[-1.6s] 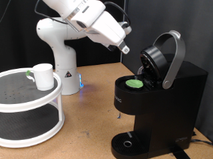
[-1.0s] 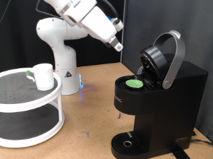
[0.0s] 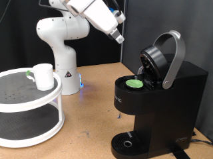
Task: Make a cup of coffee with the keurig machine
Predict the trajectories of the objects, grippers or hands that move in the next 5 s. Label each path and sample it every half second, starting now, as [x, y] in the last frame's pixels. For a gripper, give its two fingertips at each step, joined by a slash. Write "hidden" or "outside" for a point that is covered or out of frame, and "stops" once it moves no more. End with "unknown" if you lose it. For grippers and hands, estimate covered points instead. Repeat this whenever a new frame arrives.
robot gripper: [121, 41]/[113, 38] [127, 38]/[117, 34] [132, 34]/[121, 30] [144, 29]/[130, 25] [165, 23]/[148, 19] [175, 17]/[157, 14] [182, 16]/[163, 14] [187, 17]/[168, 14] [193, 17]/[173, 14] [191, 21]/[178, 19] [188, 26]/[184, 26]

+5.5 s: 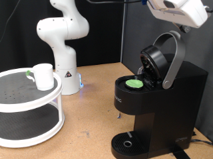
coffee machine lid with silver handle: [162, 60] [162, 60] [161, 60] [159, 60] [155, 61] [150, 63] [147, 67] [144, 73] [144, 77] [144, 78] [144, 79]
robot gripper: [186, 31]/[184, 31] [183, 31]/[181, 30] [178, 32]/[176, 31] [174, 32]/[172, 31] [164, 34]/[162, 33] [152, 37]/[150, 37] [141, 44]/[139, 44] [129, 55]/[127, 54] [124, 68]/[122, 67] [123, 75]/[122, 74] [123, 83]/[122, 82]

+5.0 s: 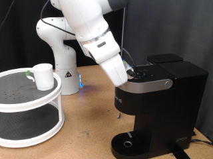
robot gripper: [123, 83]/[122, 82] [125, 80]/[123, 79] [126, 65]/[125, 63] [126, 67]/[124, 65] [127, 78]/[125, 77] [128, 76]/[126, 75] [129, 67]/[128, 66] [121, 60]/[120, 58] [113, 53]/[112, 51] [104, 45]/[104, 44] [97, 46]/[98, 45]

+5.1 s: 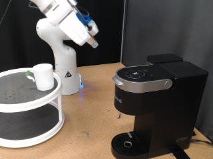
robot gripper: [96, 47]/[97, 45] [93, 47]/[95, 45] [89, 41]/[91, 39] [84, 35]/[87, 33] [82, 33]/[85, 30] [80, 30]/[82, 28] [73, 29]/[76, 27] [65, 28]/[67, 25] [53, 27]/[56, 24] [45, 29]/[47, 26] [36, 27]/[38, 24]

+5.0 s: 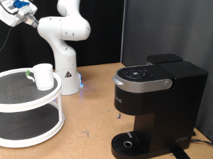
robot gripper: [36, 27]/[38, 24] [34, 28]/[36, 25] [34, 29]/[36, 27] [32, 29]/[34, 26] [28, 27]/[31, 25] [26, 28]/[29, 26] [23, 32]/[26, 29] [22, 33]/[25, 30] [22, 33]/[25, 31] [23, 37]/[26, 34] [25, 43]/[28, 40]

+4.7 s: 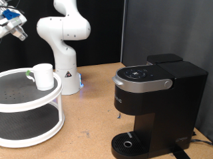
white mug: [42, 77] [42, 77] [42, 77] [42, 77] [42, 77] [42, 77] [42, 77] [42, 77] [42, 77] [42, 77] [41, 70]
robot gripper: [23, 39]/[27, 37] [26, 45]/[29, 42] [28, 53]/[31, 50] [27, 60]/[33, 54] [26, 68]/[35, 58] [26, 74]/[36, 64] [26, 76]/[36, 66] [28, 76]/[36, 68] [30, 74]/[34, 70] [31, 73]/[33, 71] [28, 65]/[30, 63]

